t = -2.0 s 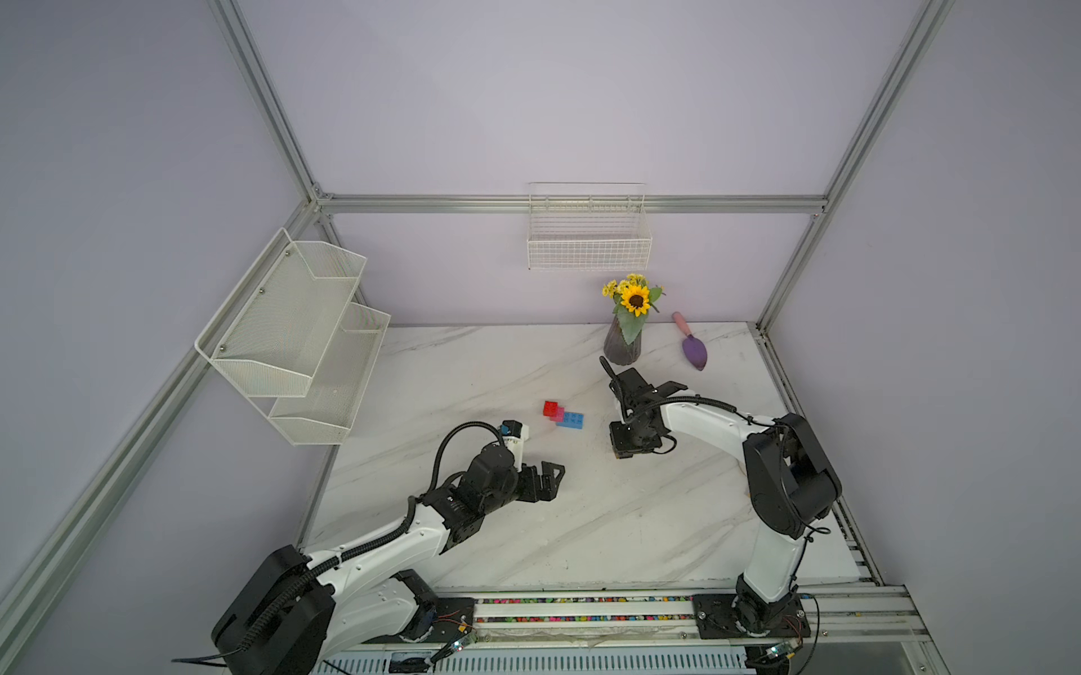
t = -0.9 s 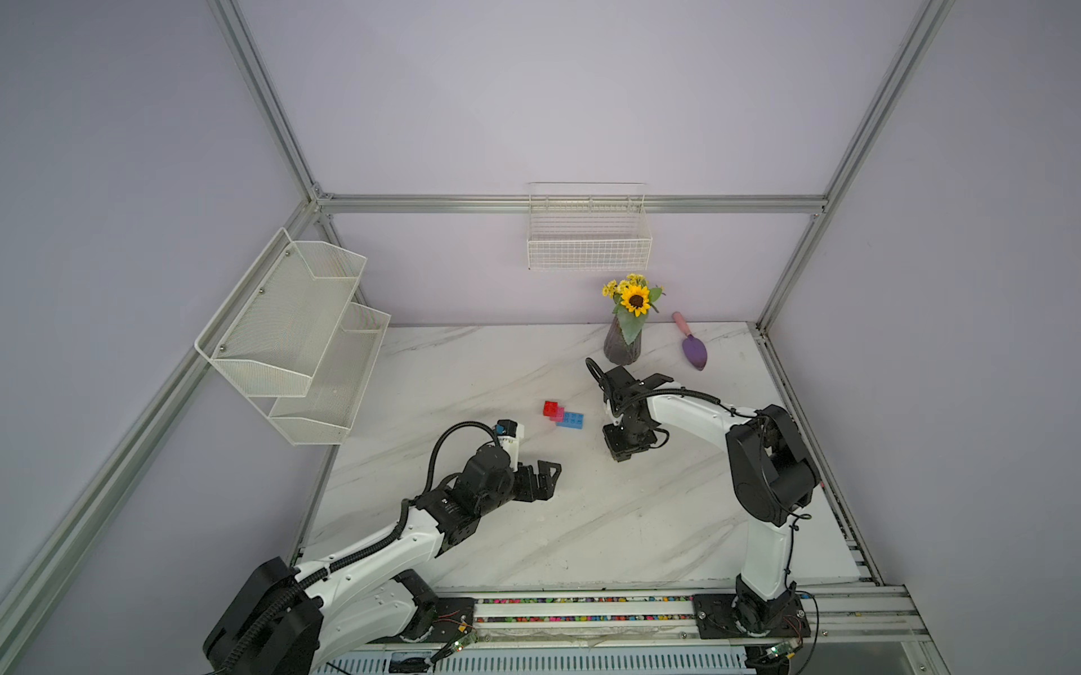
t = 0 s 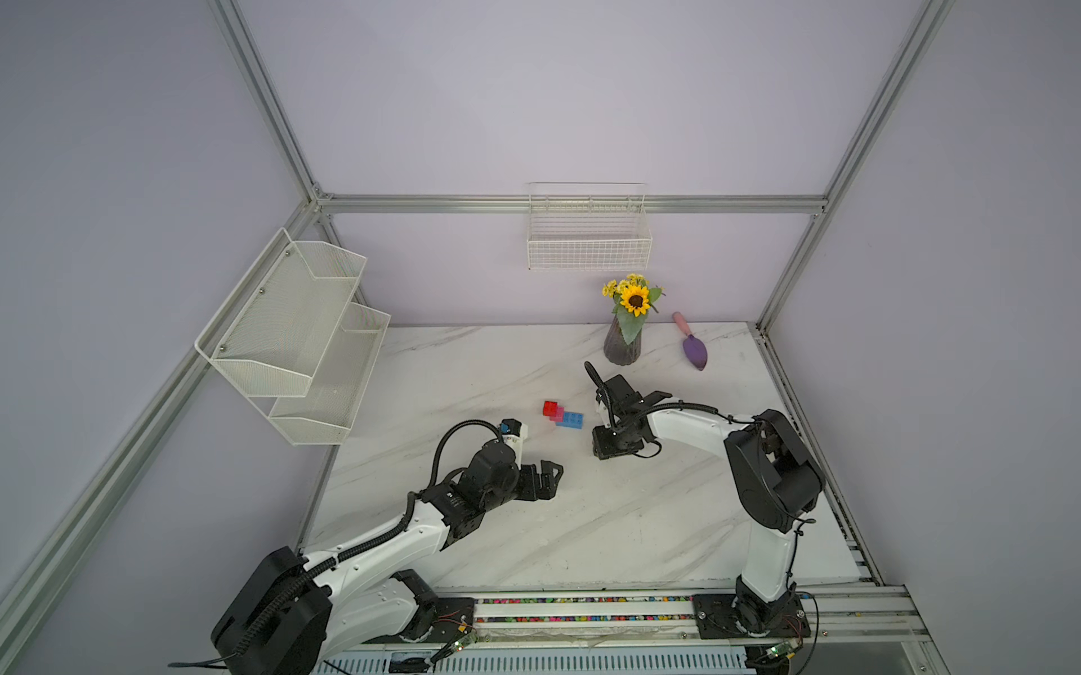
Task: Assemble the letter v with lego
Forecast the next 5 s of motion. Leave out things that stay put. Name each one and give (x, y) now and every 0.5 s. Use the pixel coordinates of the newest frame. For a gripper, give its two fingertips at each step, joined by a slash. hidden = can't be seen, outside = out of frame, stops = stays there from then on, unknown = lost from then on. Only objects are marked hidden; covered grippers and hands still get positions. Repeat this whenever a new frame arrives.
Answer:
robot's left gripper: (525, 468)/(562, 470) (525, 473)/(562, 473) (526, 471)/(562, 469) (525, 473)/(561, 470) (525, 475)/(561, 471) (524, 478)/(560, 474) (523, 478)/(560, 475) (517, 443)/(555, 436) (508, 435)/(545, 426) (508, 424)/(544, 415) (510, 418)/(546, 408)
robot's right gripper: (594, 454)/(611, 451) (587, 444)/(603, 440) (585, 450)/(601, 445) (588, 454)/(605, 450) (589, 453)/(606, 449) (589, 450)/(606, 446) (592, 450)/(605, 447) (589, 442)/(600, 437) (585, 429)/(597, 424) (584, 420)/(594, 413) (575, 425)/(584, 419)

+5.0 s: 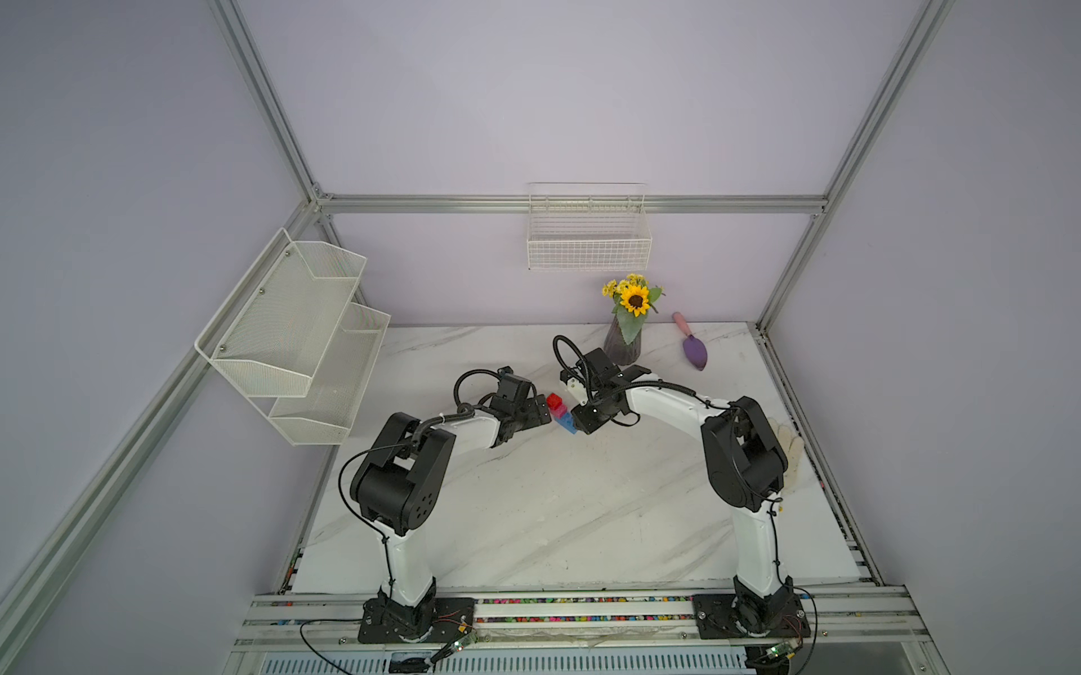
robot's left gripper: (510, 418)/(546, 408) (508, 425)/(543, 414) (509, 429)/(543, 419) (507, 434)/(542, 424) (503, 438)/(538, 428) (502, 433)/(537, 422) (498, 436)/(534, 425) stops

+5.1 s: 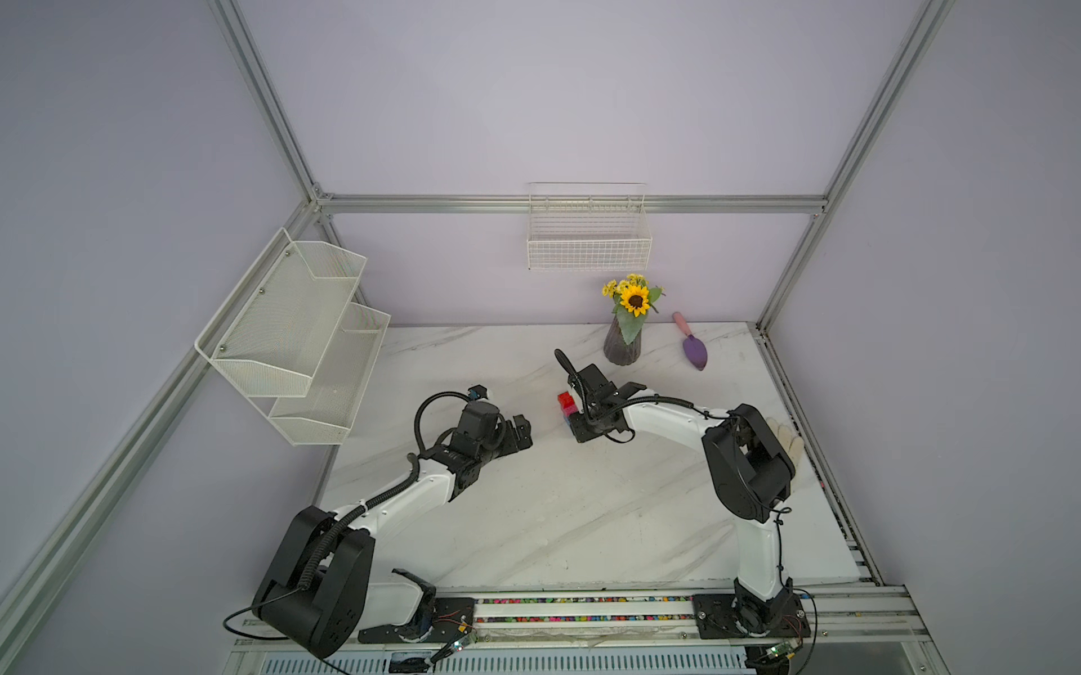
red, pink and blue lego assembly: (571, 413) (571, 415) (573, 415) (571, 415) (570, 415) (560, 419) (551, 426) stops
robot's left gripper: (492, 436)/(529, 425) (490, 435)/(528, 424) (489, 436)/(527, 426) (489, 437)/(526, 426) (489, 437)/(526, 426) (490, 440)/(527, 430) (490, 440)/(528, 431) (489, 452)/(526, 445) (501, 454)/(539, 451) (537, 435)/(573, 437) (549, 420)/(585, 422)
robot's right gripper: (577, 434)/(589, 430) (578, 439)/(589, 433) (578, 436)/(590, 431) (576, 439)/(592, 432) (572, 432)/(588, 426) (568, 426)/(579, 422) (550, 448)/(559, 449) (546, 432)/(564, 438) (585, 425)/(619, 422) (628, 407)/(668, 406) (685, 404)/(727, 409)

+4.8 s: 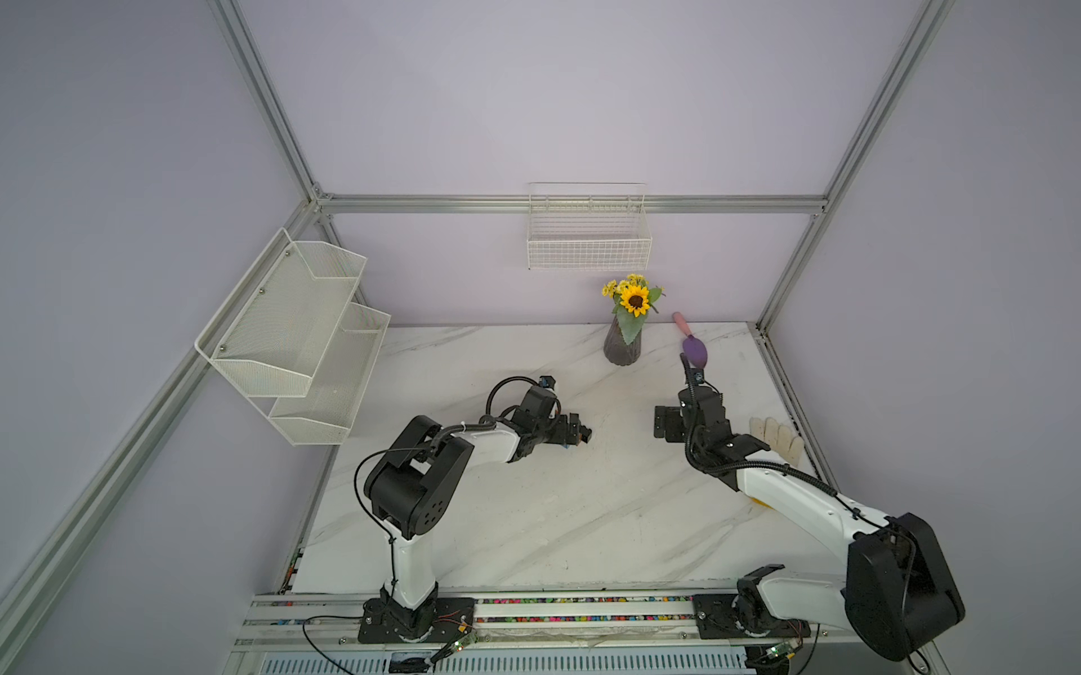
orange and black lego assembly: (581, 434) (574, 442) (559, 448) stops
robot's left gripper: (545, 425)/(581, 427) (540, 426)/(576, 428) (484, 408)/(524, 406) (424, 408)/(468, 401) (411, 409)/(455, 405) stops
robot's right gripper: (660, 410)/(702, 411) (701, 413)/(741, 424) (690, 411)/(727, 419) (692, 404)/(729, 411) stops

